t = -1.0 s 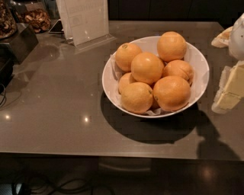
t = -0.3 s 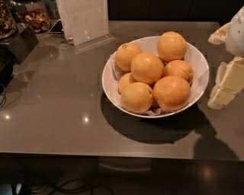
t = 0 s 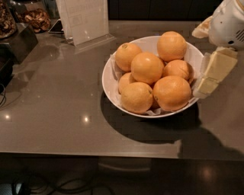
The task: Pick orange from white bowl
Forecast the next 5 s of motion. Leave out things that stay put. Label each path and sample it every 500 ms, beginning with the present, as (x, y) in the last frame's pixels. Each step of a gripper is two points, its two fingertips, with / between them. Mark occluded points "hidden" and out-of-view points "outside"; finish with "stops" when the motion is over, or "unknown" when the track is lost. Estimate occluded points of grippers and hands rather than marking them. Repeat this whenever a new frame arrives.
robot gripper: (199, 95)/(194, 35) (176, 85)/(169, 31) (165, 81)/(157, 30) (160, 80)/(153, 32) (159, 80)/(153, 32) (157, 79)/(151, 37) (154, 79)/(148, 41) (150, 82)/(145, 45) (146, 81)/(141, 50) (147, 82)/(142, 51) (148, 84)/(143, 51)

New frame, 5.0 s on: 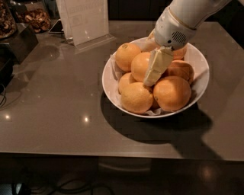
orange: (147, 68) (147, 68) (148, 68) (148, 68) (148, 68) (148, 67) (148, 67) (149, 66) (152, 61) (159, 62) (167, 63)
robot gripper: (148, 84)/(143, 51) (149, 84)/(145, 51) (151, 84)/(146, 51) (150, 83)/(146, 52) (151, 82)/(146, 53) (151, 81)/(147, 53) (151, 81)/(147, 53) (152, 79)/(148, 51) (154, 75)/(151, 44) (163, 78)/(158, 43) (172, 82)/(165, 43)

